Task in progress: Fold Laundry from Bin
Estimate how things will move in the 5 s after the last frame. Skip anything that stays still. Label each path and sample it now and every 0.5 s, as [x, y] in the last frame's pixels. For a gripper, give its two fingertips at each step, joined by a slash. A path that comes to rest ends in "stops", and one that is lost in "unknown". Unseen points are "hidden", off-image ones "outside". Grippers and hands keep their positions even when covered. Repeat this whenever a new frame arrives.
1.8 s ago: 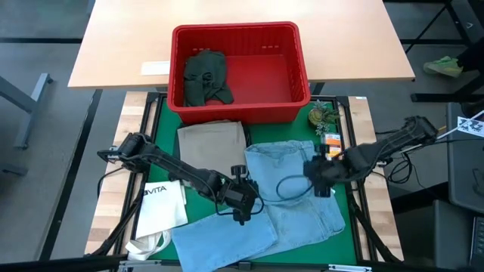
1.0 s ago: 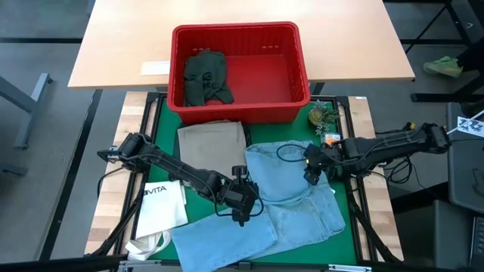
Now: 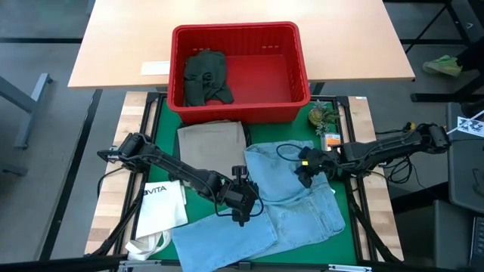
left gripper: [248, 207]/[250, 201] [248, 207]/[250, 201] [249, 204]/[251, 197] [252, 200]/[252, 192] [257, 177]/[256, 167] [260, 161]/[257, 151] [261, 153]/[258, 146] [259, 151]/[257, 147] [256, 161]/[255, 156] [255, 184]/[255, 175] [258, 195]/[258, 188]
right gripper: [300, 165]/[302, 162] [309, 155]/[310, 152] [314, 155]/[314, 152] [316, 156]/[317, 153] [319, 156]/[320, 152] [303, 167]/[304, 160] [278, 186]/[279, 177] [268, 192]/[268, 186] [266, 182]/[267, 176] [265, 167]/[266, 156] [259, 161]/[260, 153]

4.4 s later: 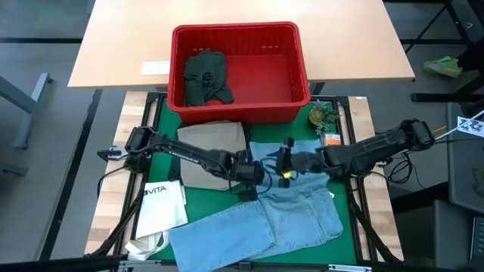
left gripper: [255, 181]/[254, 172] [257, 193]/[257, 185] [259, 200]/[259, 194] [258, 201]/[258, 195] [258, 200]/[257, 193] [262, 185]/[260, 176] [266, 165]/[263, 155] [263, 159]/[261, 151] [262, 157]/[261, 152] [261, 156]/[260, 153] [260, 166]/[259, 161]
right gripper: [266, 168]/[268, 157] [260, 162]/[261, 153] [256, 156]/[257, 149] [260, 149]/[261, 145] [273, 145]/[274, 140] [288, 156]/[289, 147] [304, 170]/[305, 160] [306, 162]/[309, 152] [306, 156]/[308, 150] [306, 151]/[307, 148] [308, 160]/[309, 154]

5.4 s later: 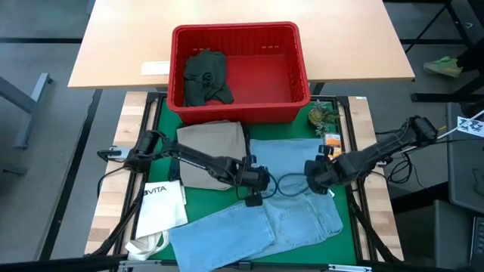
left gripper: [260, 189]/[259, 181] [260, 197]/[260, 190] [259, 197]/[259, 190] [250, 205]/[251, 197] [237, 217]/[240, 209] [219, 236]/[224, 229] [186, 266]/[194, 258] [176, 269]/[185, 262] [173, 264]/[182, 257] [175, 262]/[180, 257] [176, 261]/[178, 258]
right gripper: [312, 181]/[312, 172] [309, 193]/[309, 185] [309, 195]/[309, 187] [308, 194]/[307, 187] [306, 193]/[306, 187] [305, 193]/[304, 187] [299, 201]/[296, 193] [295, 202]/[292, 195] stops

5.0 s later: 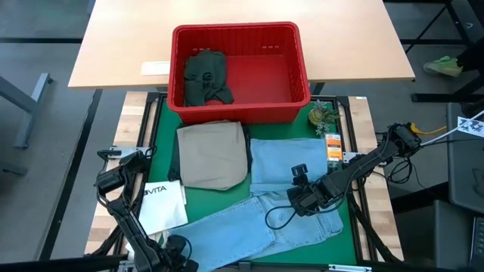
light blue jeans: [268, 208] [267, 207] [270, 206] [280, 202] [289, 199] stops
left gripper: [176, 261]/[178, 258] [170, 257]/[172, 255] [185, 249]/[187, 247] [232, 233]/[233, 230] [277, 217]/[278, 215] [306, 217]/[306, 216] [323, 222]/[323, 219] [322, 215]/[319, 208] [308, 202]/[305, 194] [291, 188]/[289, 179] [274, 174]/[272, 164]
right gripper: [294, 202]/[292, 196] [293, 203]/[290, 196] [290, 202]/[287, 194] [289, 197]/[284, 185] [300, 178]/[295, 166] [308, 159]/[305, 149] [310, 152]/[308, 147] [309, 150]/[307, 145] [313, 159]/[311, 152] [318, 170]/[316, 162] [323, 181]/[320, 172]

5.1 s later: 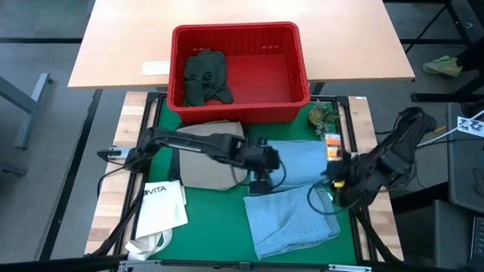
left gripper: [271, 171]/[269, 161] [254, 180]/[253, 171] [237, 189]/[237, 181] [220, 198]/[222, 190] [224, 197]/[225, 189] [228, 197]/[229, 189] [234, 197]/[234, 189] [242, 197]/[242, 189] [255, 200]/[255, 193] [264, 201]/[264, 196] [266, 199]/[266, 196]
right gripper: [324, 184]/[321, 174] [322, 188]/[320, 178] [321, 192]/[319, 182] [319, 196]/[318, 187] [323, 194]/[322, 188] [326, 193]/[326, 189] [327, 193]/[327, 189] [327, 193]/[326, 187] [321, 198]/[320, 187] [314, 211]/[313, 200] [314, 224]/[312, 215]

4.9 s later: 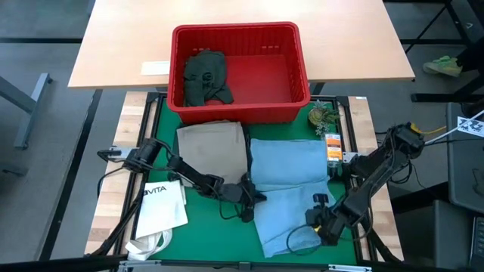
light blue jeans: [295, 197] [297, 197] [297, 197] [297, 197] [297, 197] [293, 197] [283, 197] [283, 197] [283, 197] [281, 200] [280, 204]
left gripper: [266, 199]/[266, 196] [265, 195]/[265, 193] [272, 206]/[271, 204] [267, 218]/[266, 215] [265, 221]/[265, 219] [255, 218]/[255, 215] [242, 212]/[242, 209] [253, 227]/[253, 224] [252, 237]/[252, 234] [244, 240]/[244, 237] [239, 243]/[240, 240]
right gripper: [312, 223]/[311, 214] [319, 228]/[318, 220] [318, 228]/[316, 219] [309, 224]/[305, 215] [299, 213]/[297, 206] [296, 210]/[294, 203] [297, 213]/[295, 206] [300, 218]/[298, 210] [304, 214]/[302, 207] [305, 214]/[304, 211] [305, 220]/[304, 217]

